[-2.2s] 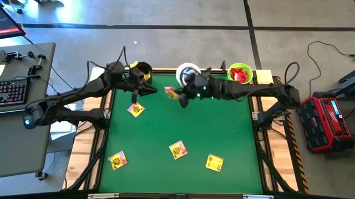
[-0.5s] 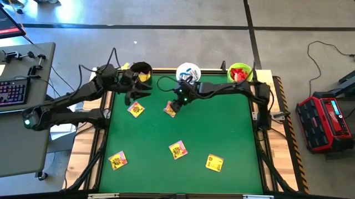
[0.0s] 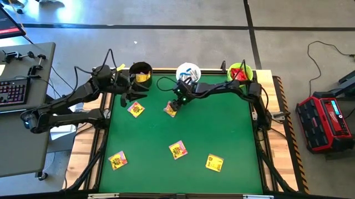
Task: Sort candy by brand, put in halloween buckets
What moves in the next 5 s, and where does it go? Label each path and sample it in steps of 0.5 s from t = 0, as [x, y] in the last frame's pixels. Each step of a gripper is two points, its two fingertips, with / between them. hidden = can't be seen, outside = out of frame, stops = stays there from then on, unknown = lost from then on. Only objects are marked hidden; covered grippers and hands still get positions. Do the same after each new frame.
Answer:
yellow and pink candy packet: [171, 109] [171, 110] [163, 102] [157, 89] [155, 87] [154, 88] [158, 102] [161, 111] stops
robot's left gripper: [149, 90]/[147, 95] [149, 90]/[148, 94] [150, 89]/[151, 93] [149, 82]/[150, 88] [149, 83]/[150, 89] [150, 86]/[150, 92] [150, 87]/[150, 87] [150, 106]/[150, 109] [154, 111]/[153, 117] [158, 112]/[157, 117] [160, 110]/[159, 116]
robot's right gripper: [172, 106]/[176, 103] [173, 108]/[174, 107] [165, 99]/[165, 99] [160, 85]/[160, 85] [159, 84]/[159, 84] [154, 83]/[154, 83] [153, 85]/[153, 85] [167, 98]/[169, 94] [170, 100]/[172, 94] stops

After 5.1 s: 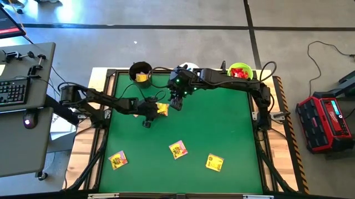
yellow and pink candy packet: [162, 109] [165, 107] [151, 86] [143, 74] [144, 75] [144, 75] hidden hidden [143, 76] stops
robot's left gripper: [160, 111]/[159, 115] [161, 108]/[161, 108] [153, 84]/[153, 84] [138, 73]/[138, 73] [142, 72]/[143, 72] [147, 73]/[149, 76] [153, 78]/[154, 81] [161, 94]/[161, 98] [162, 120]/[161, 125] [169, 139]/[169, 140] [171, 145]/[170, 150]
robot's right gripper: [169, 100]/[171, 94] [172, 100]/[174, 95] [178, 85]/[179, 84] [177, 79]/[177, 79] [175, 75]/[175, 75] [177, 83]/[177, 83] [178, 104]/[178, 104] [190, 126]/[190, 126] [192, 135]/[192, 135] [198, 141]/[198, 141] [200, 143]/[200, 143]

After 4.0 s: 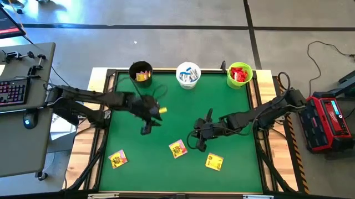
yellow and pink candy packet: [178, 149] [178, 149] [178, 149] [178, 147] [178, 133] [178, 120] [167, 104] [154, 88] [144, 75] stops
robot's left gripper: [162, 120]/[161, 125] [169, 139]/[169, 140] [171, 145]/[170, 150] [172, 143]/[171, 150] [173, 145]/[173, 147] [175, 131]/[175, 131] [152, 88]/[152, 88] [139, 77]/[139, 77] [139, 76]/[141, 76] [147, 91]/[150, 93] [133, 112]/[137, 115]
robot's right gripper: [192, 135]/[192, 135] [198, 141]/[198, 141] [200, 143]/[200, 143] [201, 142]/[201, 142] [201, 142]/[201, 142] [200, 140]/[200, 140] [198, 133]/[198, 133] [196, 128]/[196, 128] [196, 127]/[196, 127] [203, 131]/[203, 131] [205, 132]/[205, 132]

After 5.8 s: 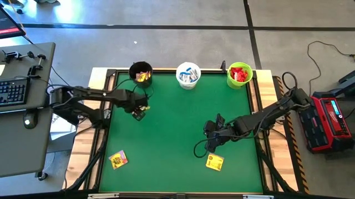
yellow and pink candy packet: [136, 109] [136, 109] [136, 109] [137, 105] [142, 86] [141, 72] stops
robot's left gripper: [130, 107]/[136, 113] [129, 110]/[135, 115] [132, 115]/[133, 117] [132, 113]/[132, 113] [138, 95]/[138, 95] [136, 76]/[136, 76] [136, 75]/[136, 75] [138, 72]/[140, 73] [143, 71]/[144, 73] [146, 74]/[146, 74] [134, 109]/[134, 109]
robot's right gripper: [204, 134]/[204, 134] [204, 134]/[204, 134] [204, 134]/[204, 134] [204, 134]/[204, 134] [201, 133]/[201, 133] [198, 131]/[198, 131] [198, 130]/[198, 130] [197, 127]/[197, 127] stops

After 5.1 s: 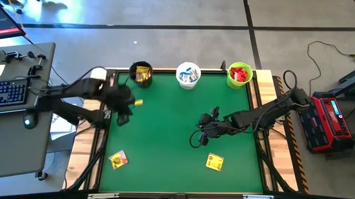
yellow and pink candy packet: [118, 160] [118, 160] [118, 160] [118, 160] [118, 160] [118, 160] [117, 163] [128, 154] [142, 117] [141, 83] [139, 72]
robot's left gripper: [132, 113]/[132, 113] [123, 139]/[123, 141] [123, 149]/[123, 155] [126, 154]/[125, 161] [128, 157]/[126, 163] [127, 157]/[124, 163] [124, 160]/[124, 160] [133, 150]/[133, 150] [145, 109]/[145, 109] [142, 70]/[142, 70] [139, 64]/[139, 64]

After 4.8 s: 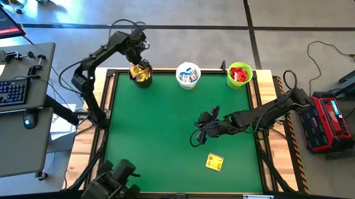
yellow candy packet: [215, 162] [215, 162] [215, 162] [215, 162] [215, 162] [215, 162] [214, 165] [197, 155] [170, 136] [167, 133] [166, 142]
robot's left gripper: [136, 63]/[136, 63] [140, 64]/[140, 65] [146, 62]/[150, 66] [152, 74]/[156, 77] [157, 97]/[159, 102] [157, 108]/[157, 114] [157, 113]/[157, 119] [156, 113]/[157, 119] [155, 122]/[154, 129] [161, 125]/[161, 133] [158, 132]/[157, 141]
robot's right gripper: [194, 124]/[194, 124] [194, 123]/[194, 123] [194, 127]/[194, 127] [204, 141]/[205, 139] [214, 164]/[215, 158] [210, 159]/[211, 154] [211, 159]/[212, 158] [194, 152]/[194, 152] [170, 133]/[170, 133] [166, 130]/[166, 130] [168, 135]/[168, 135]

